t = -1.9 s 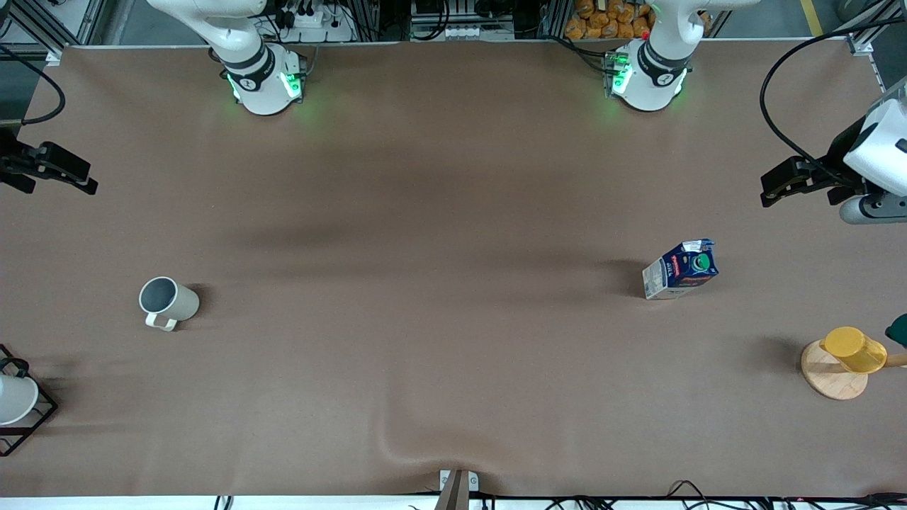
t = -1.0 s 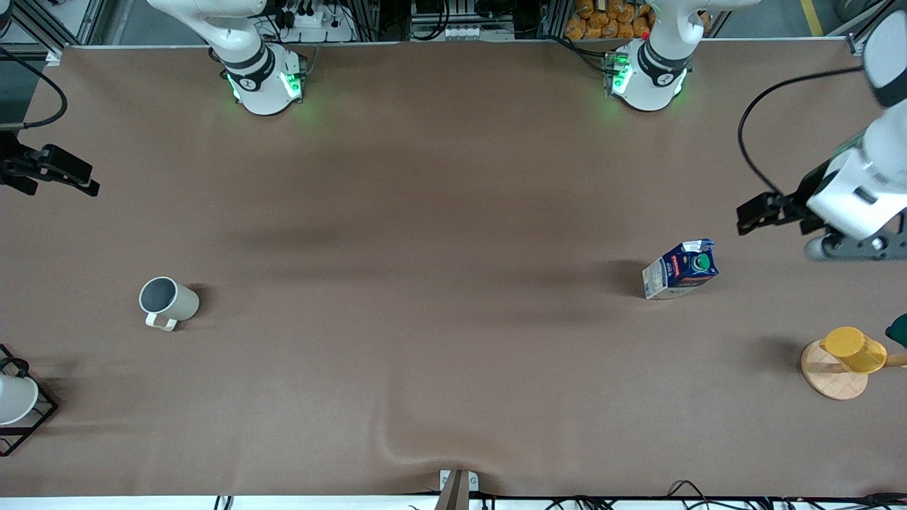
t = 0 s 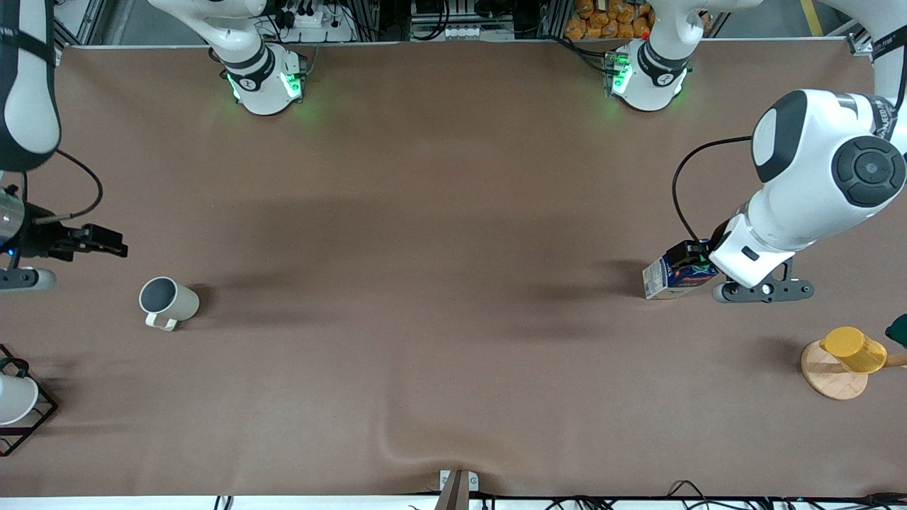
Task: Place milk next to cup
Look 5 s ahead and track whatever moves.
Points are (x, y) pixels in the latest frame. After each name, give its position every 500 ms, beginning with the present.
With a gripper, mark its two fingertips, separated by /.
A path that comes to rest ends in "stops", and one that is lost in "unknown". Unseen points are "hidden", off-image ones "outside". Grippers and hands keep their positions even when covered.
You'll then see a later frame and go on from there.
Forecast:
grey mug: (169, 302) (169, 302) (169, 302) (169, 302) (174, 310) (220, 316) (322, 296) hidden (441, 266) stops
blue and white milk carton: (680, 269) (680, 269) (680, 269) (680, 269) (680, 269) (681, 269) (682, 269) (676, 267) (653, 259) (593, 241) (546, 227)
robot's left gripper: (675, 268)/(724, 266) (668, 271)/(715, 268) (663, 273)/(707, 271) (681, 267)/(727, 263) (682, 262)/(726, 258) (676, 262)/(718, 258) (681, 263)/(708, 261) (682, 260)/(700, 259) (663, 246)/(683, 246) (592, 224)/(612, 223) (553, 210)/(572, 208)
robot's right gripper: (74, 257)/(124, 253) (116, 292)/(158, 285) (140, 297)/(179, 290) (167, 295)/(190, 291) (179, 297)/(181, 296) (222, 313)/(225, 312) (330, 291)/(333, 291) (417, 263)/(420, 264) (452, 265)/(455, 266) (445, 264)/(465, 272) (363, 274)/(404, 285)

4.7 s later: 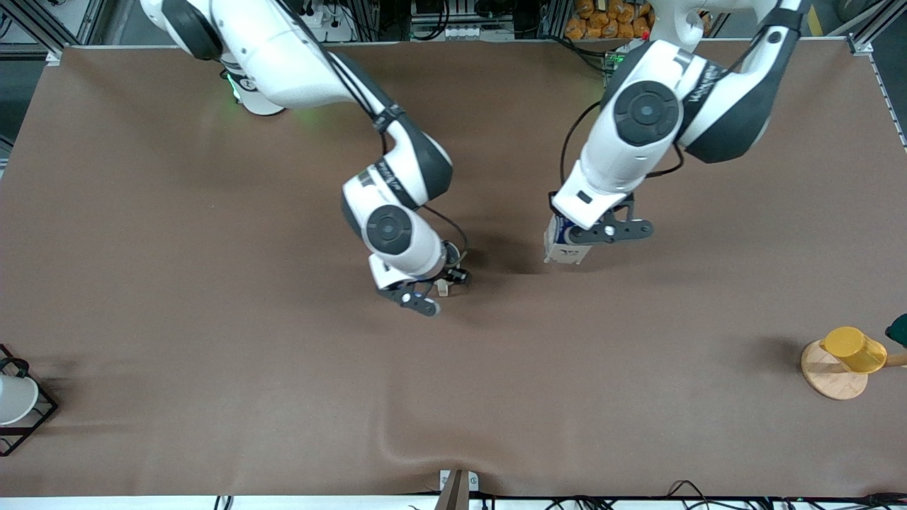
blue and white milk carton: (571, 235) (533, 223) (496, 211) (473, 208) (458, 210) (451, 211) stops
robot's left gripper: (571, 217)/(591, 215) (538, 202)/(557, 200) (487, 188)/(505, 187) (457, 197)/(474, 196) (444, 201)/(460, 200) (437, 204)/(459, 200) (433, 214)/(477, 203) (568, 237)/(620, 222) (657, 252)/(712, 242) (712, 239)/(771, 230) (755, 218)/(819, 214)
robot's right gripper: (431, 267)/(460, 278) (322, 281)/(365, 288) (215, 282)/(259, 279) (126, 247)/(175, 237) (79, 222)/(131, 217) (65, 202)/(121, 200) (49, 189)/(109, 188) (49, 181)/(108, 179) stops

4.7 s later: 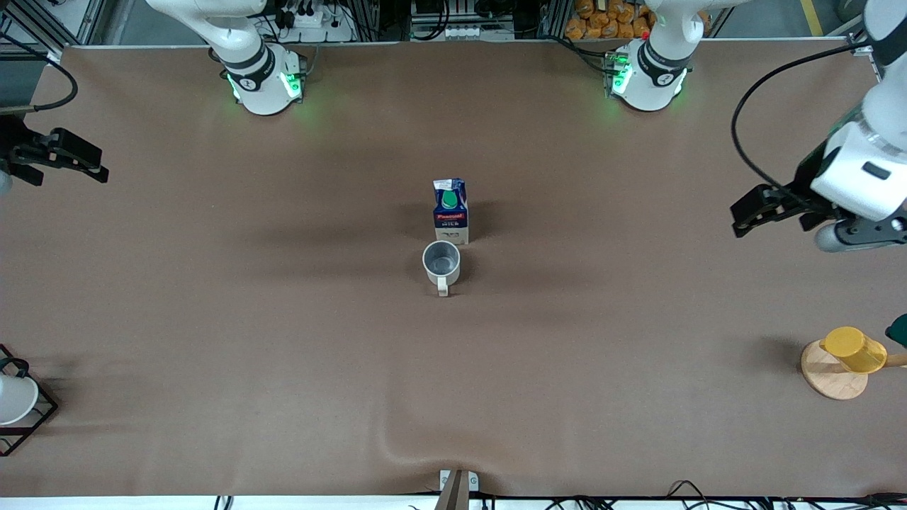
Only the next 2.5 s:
robot's left gripper: (737, 232)/(799, 226) (780, 201)/(845, 199) (799, 181)/(866, 179) (814, 172)/(882, 171) (823, 169)/(892, 171) (824, 169)/(894, 171)

